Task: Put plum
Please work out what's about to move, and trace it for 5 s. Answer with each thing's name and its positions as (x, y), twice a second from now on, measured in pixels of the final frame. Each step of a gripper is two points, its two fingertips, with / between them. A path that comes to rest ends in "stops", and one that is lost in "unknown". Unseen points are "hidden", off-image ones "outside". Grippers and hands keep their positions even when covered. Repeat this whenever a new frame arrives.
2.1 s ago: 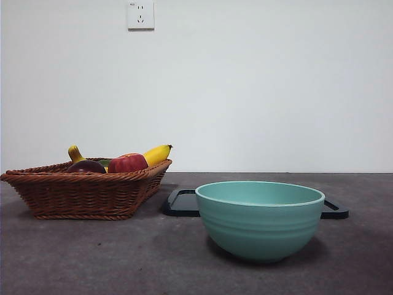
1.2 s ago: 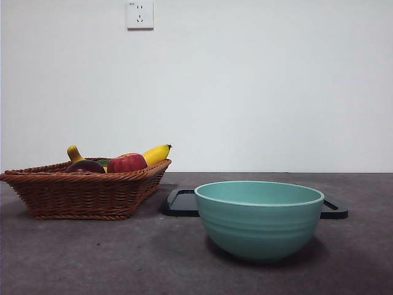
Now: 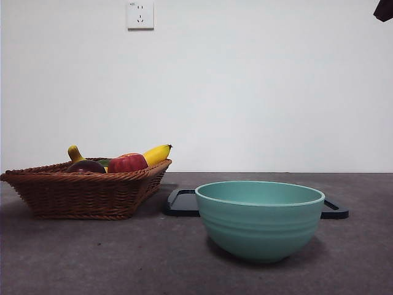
dark purple plum: (87, 179) (87, 179) (87, 179) (87, 179) (83, 180) (137, 79) (247, 125) (257, 200) (255, 212) (259, 211) (259, 211)
left gripper: outside (20, 6)/(58, 0) (39, 74)/(83, 59) (59, 155)/(103, 149) (66, 184)/(103, 181) (123, 89)/(159, 87) (228, 137)/(272, 135) (241, 208)/(283, 214) (241, 208)/(285, 215) (199, 107)/(244, 102) (108, 62)/(146, 29)
right gripper: (376, 15)/(381, 20) (364, 3)/(391, 33) (361, 0)/(392, 36) (361, 0)/(392, 36) (361, 0)/(392, 36) (361, 0)/(392, 36) (361, 0)/(392, 36) (362, 0)/(392, 36) (364, 0)/(392, 37) stops

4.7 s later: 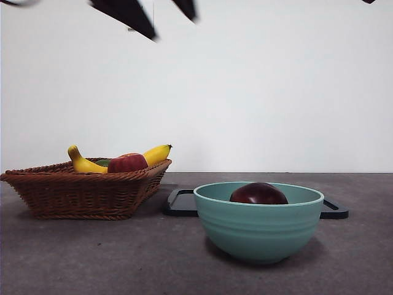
dark purple plum: (259, 211) (259, 211) (259, 211) (259, 211) (259, 211) (259, 207) (249, 173) (243, 162) (243, 179) stops
teal bowl: (259, 222) (259, 222) (259, 222) (259, 222) (259, 222) (261, 218) (249, 181) (243, 169) (243, 185) stops
left gripper: (154, 39)/(195, 20) (68, 82)/(103, 37) (50, 90)/(84, 37) stops
right gripper: (366, 1)/(392, 38) (367, 2)/(392, 39) (361, 27)/(392, 67) (306, 144)/(341, 162) (293, 198)/(311, 200) (294, 198)/(306, 198) (280, 166)/(288, 165) (271, 157)/(277, 157) (268, 166)/(280, 168) (279, 95)/(302, 103) (328, 36)/(352, 55)

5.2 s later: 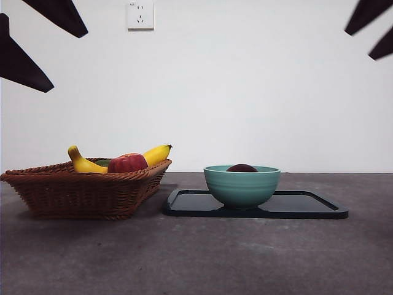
dark purple plum: (242, 179) (242, 179) (242, 179) (242, 179) (242, 179) (242, 179) (242, 179) (242, 179) (231, 136) (182, 80) (107, 85)
left gripper: (50, 90)/(84, 35) (50, 90)/(84, 35) (67, 86)/(103, 35) (146, 81)/(184, 49) (202, 115)/(236, 99) (226, 164)/(260, 162) (228, 175)/(261, 176) (230, 180)/(258, 182) (222, 135)/(244, 136) (171, 79)/(197, 78) (93, 83)/(122, 82)
right gripper: (348, 33)/(372, 58) (361, 43)/(384, 68) (361, 44)/(385, 68) (362, 44)/(385, 69) (363, 45)/(386, 70) (367, 48)/(390, 72) stops

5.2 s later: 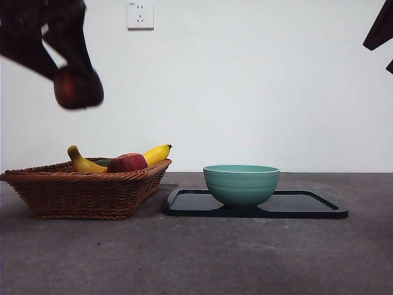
dark purple plum: (79, 87) (83, 159) (86, 179) stops
teal bowl: (242, 186) (242, 186) (242, 186) (242, 186) (242, 186) (242, 186) (242, 186) (242, 186) (245, 182) (261, 98) (264, 102)
left gripper: (64, 84)/(95, 83) (73, 155)/(100, 158) (72, 146)/(104, 144) (40, 93)/(66, 64) (0, 91)/(8, 37) (0, 91)/(9, 37) (0, 91)/(9, 37) (0, 91)/(8, 37) (0, 92)/(6, 38) stops
right gripper: (367, 48)/(390, 72) (367, 48)/(390, 72) (367, 48)/(390, 72) (367, 48)/(390, 72) (367, 48)/(390, 72) (342, 44)/(369, 65) (303, 70)/(330, 84) (270, 141)/(293, 149) (272, 174)/(285, 177) (293, 91)/(300, 93) (298, 89)/(308, 92)

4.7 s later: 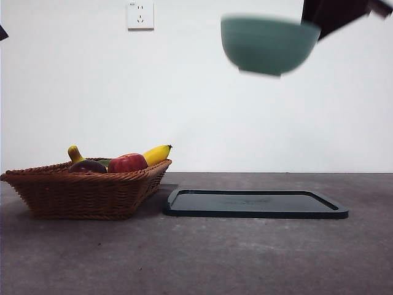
teal bowl: (269, 45) (260, 137) (257, 190) (255, 224) stops
left gripper: (0, 93)/(5, 39) (0, 93)/(5, 39) (0, 93)/(5, 39) (0, 93)/(5, 39) (0, 93)/(5, 39) (0, 93)/(5, 39) (2, 83)/(6, 35) (11, 34)/(16, 17) outside outside outside
right gripper: (305, 39)/(313, 42) (294, 120)/(305, 123) (290, 172)/(301, 173) (283, 194)/(300, 195) (291, 118)/(317, 127) (336, 13)/(360, 38) (360, 2)/(377, 29) (358, 8)/(368, 20) (357, 10)/(363, 16) stops

